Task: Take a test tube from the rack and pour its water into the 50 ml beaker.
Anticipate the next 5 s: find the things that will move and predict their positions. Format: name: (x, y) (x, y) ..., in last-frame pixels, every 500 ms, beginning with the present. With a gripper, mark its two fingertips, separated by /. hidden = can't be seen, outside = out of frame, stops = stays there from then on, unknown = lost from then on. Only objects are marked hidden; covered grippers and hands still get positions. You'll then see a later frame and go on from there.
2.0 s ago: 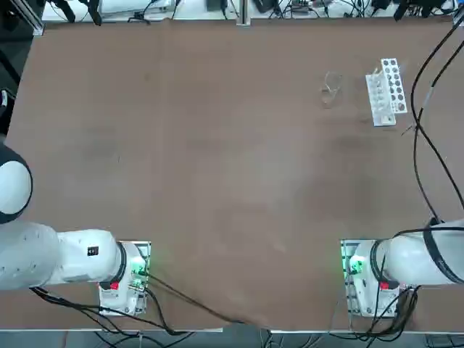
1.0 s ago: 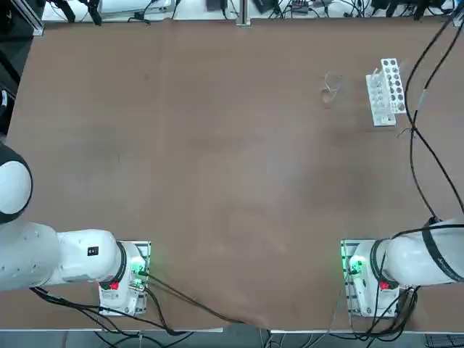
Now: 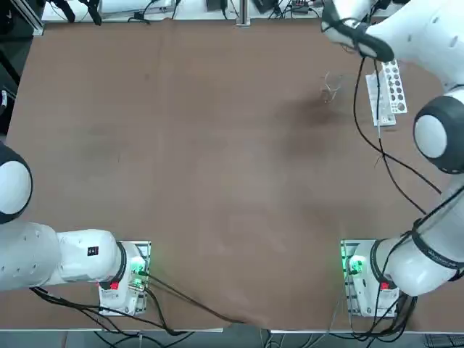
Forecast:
right gripper: (362, 38)/(381, 48) (371, 44)/(385, 57) (379, 49)/(389, 65) (385, 54)/(392, 70) (389, 58)/(395, 74) (392, 61)/(396, 76) (394, 63)/(398, 78) (396, 64)/(399, 78) (396, 64)/(399, 78) (397, 66)/(399, 77) (397, 68)/(399, 75)

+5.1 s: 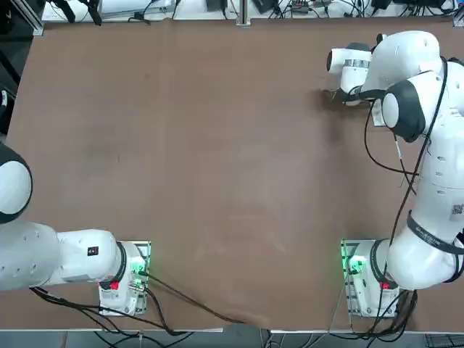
clear glass test tube: hidden hidden hidden hidden hidden hidden (388, 59) (368, 49) (348, 53) (330, 66) (317, 73)
right gripper: (397, 69)/(399, 75) (397, 69)/(399, 75) (397, 69)/(399, 75) (397, 68)/(399, 74) (403, 62)/(405, 68) (402, 55)/(403, 61) (400, 48)/(402, 54) (381, 39)/(383, 45) (361, 45)/(362, 51) (343, 58)/(344, 64) (330, 67)/(330, 73)

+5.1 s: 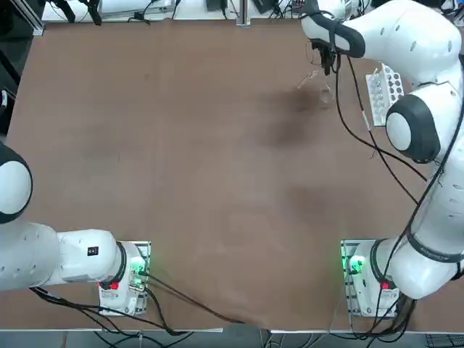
right gripper: (326, 70)/(327, 75) (324, 73)/(324, 79) (322, 76)/(322, 82) (323, 78)/(323, 84) stops

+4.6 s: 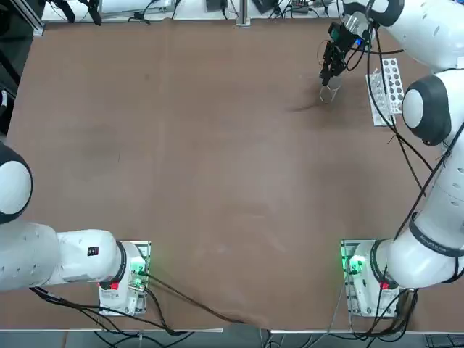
clear glass test tube: (316, 78) (317, 77) (317, 77) (320, 71) (339, 64) (368, 61) (387, 60) (394, 62) (396, 64) (397, 65) hidden
right gripper: (323, 78)/(325, 86) (324, 78)/(325, 86) (325, 78)/(326, 86) (330, 70)/(331, 78) (353, 60)/(354, 66) (385, 51)/(386, 57) (401, 47)/(403, 53) (406, 51)/(407, 57) (407, 56)/(409, 62) (406, 59)/(408, 65) (405, 60)/(406, 66)

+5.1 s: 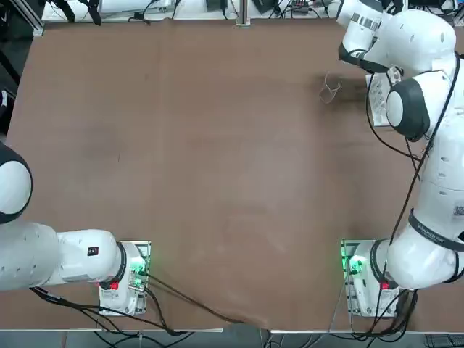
right gripper: (405, 60)/(406, 66) (404, 61)/(405, 67) (403, 62)/(405, 67) (402, 63)/(403, 69) (401, 64)/(402, 70) (400, 65)/(402, 71) (399, 66)/(401, 72) (399, 67)/(400, 73) (398, 68)/(400, 74) stops

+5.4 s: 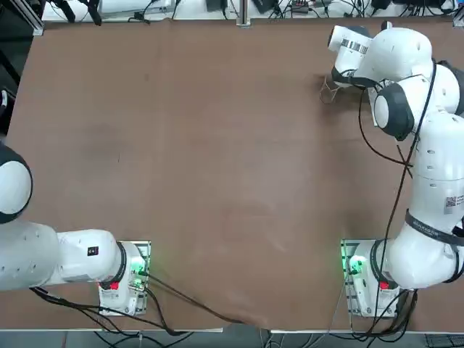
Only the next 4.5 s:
right gripper: (397, 65)/(401, 78) (397, 61)/(402, 77) (395, 45)/(405, 60) (392, 25)/(410, 37) (390, 25)/(416, 25) (390, 24)/(420, 20) (392, 24)/(422, 21) (393, 25)/(423, 22) stops

